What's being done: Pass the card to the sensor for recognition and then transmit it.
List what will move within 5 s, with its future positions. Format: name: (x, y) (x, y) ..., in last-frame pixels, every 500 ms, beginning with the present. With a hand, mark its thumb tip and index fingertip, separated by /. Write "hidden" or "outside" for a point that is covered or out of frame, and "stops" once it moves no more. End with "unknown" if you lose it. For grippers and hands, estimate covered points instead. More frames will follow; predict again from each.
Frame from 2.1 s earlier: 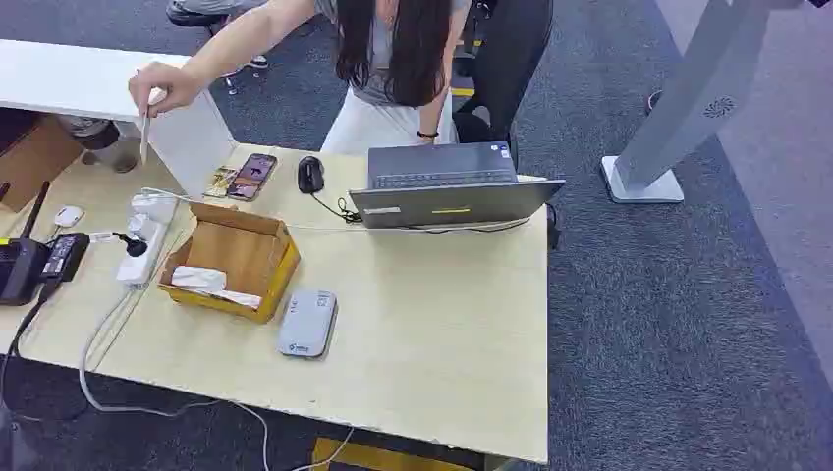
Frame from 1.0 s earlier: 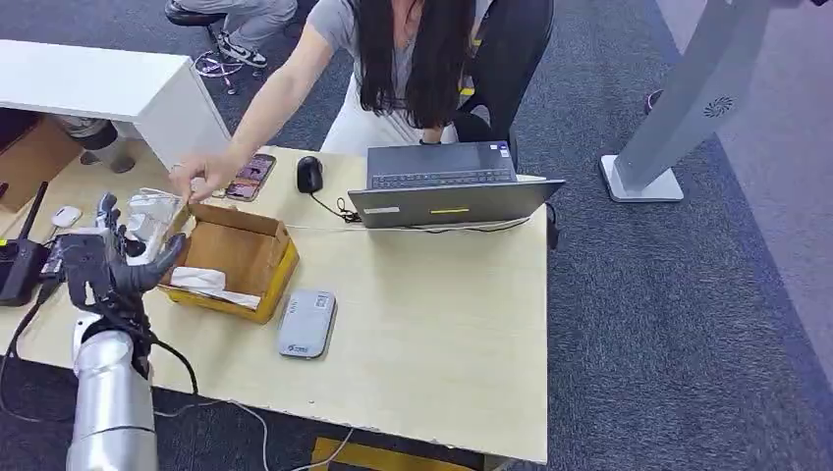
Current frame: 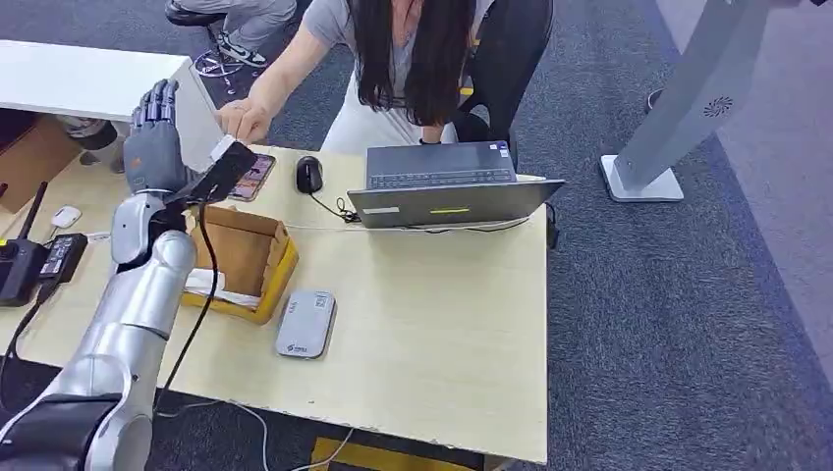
yellow printed card: (221, 147) (213, 124) (213, 115) (211, 109) (254, 157) (301, 224) (315, 269) (316, 276) (315, 264) (298, 171) (280, 145)
left robot hand: (219, 167)/(174, 82) (223, 135)/(193, 43) (216, 124)/(204, 73) (211, 112)/(204, 93) (254, 160)/(247, 142) (301, 228)/(299, 210) (316, 274)/(318, 255) (318, 281)/(320, 262) (318, 268)/(320, 250) (299, 175)/(296, 157) (282, 160)/(276, 119)
human hand on the right: (239, 140)/(229, 138) (230, 108)/(220, 105) (227, 104)/(222, 93) (274, 128)/(260, 132) (315, 152)/(297, 168) (319, 155)/(301, 171) (291, 185)/(270, 199) (294, 139)/(275, 145) (329, 27)/(317, 24) outside outside

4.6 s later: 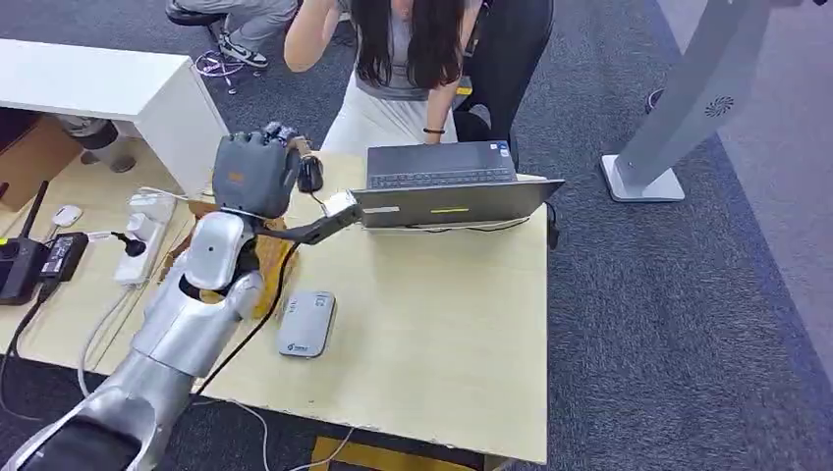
yellow printed card: (294, 148) (276, 144) (259, 139) hidden (223, 174) (226, 169) (220, 181) stops
left robot hand: (294, 152)/(290, 134) (279, 162)/(272, 116) (265, 171)/(255, 97) (288, 227)/(275, 147) (282, 353)/(269, 278) (254, 350)/(246, 270) (241, 319)/(233, 242) (236, 319)/(226, 246) (226, 323)/(214, 250) (220, 320)/(211, 257) (212, 303)/(213, 280)
human hand on the right: outside outside (260, 134)/(252, 138) (231, 150)/(214, 155) (234, 162)/(220, 171) (254, 142)/(237, 145) (290, 161)/(252, 165) (288, 172)/(255, 170) (314, 158)/(290, 167) (320, 167)/(301, 176) (320, 167)/(301, 176)

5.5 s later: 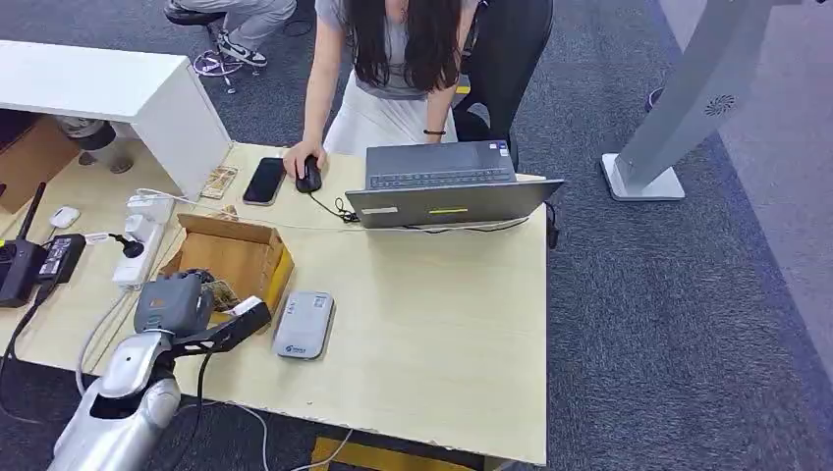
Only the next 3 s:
yellow printed card: (219, 295) (228, 221) (225, 115) hidden hidden hidden (236, 170)
left robot hand: (208, 295)/(210, 278) (214, 220)/(216, 202) (211, 115)/(211, 94) (224, 84)/(212, 33) (250, 115)/(224, 19) outside outside
human hand on the right: (320, 167)/(301, 176) (316, 161)/(290, 169) (269, 105)/(249, 115) (254, 93)/(239, 102) (279, 133)/(265, 138) (260, 146)/(248, 150) (242, 160)/(230, 161)

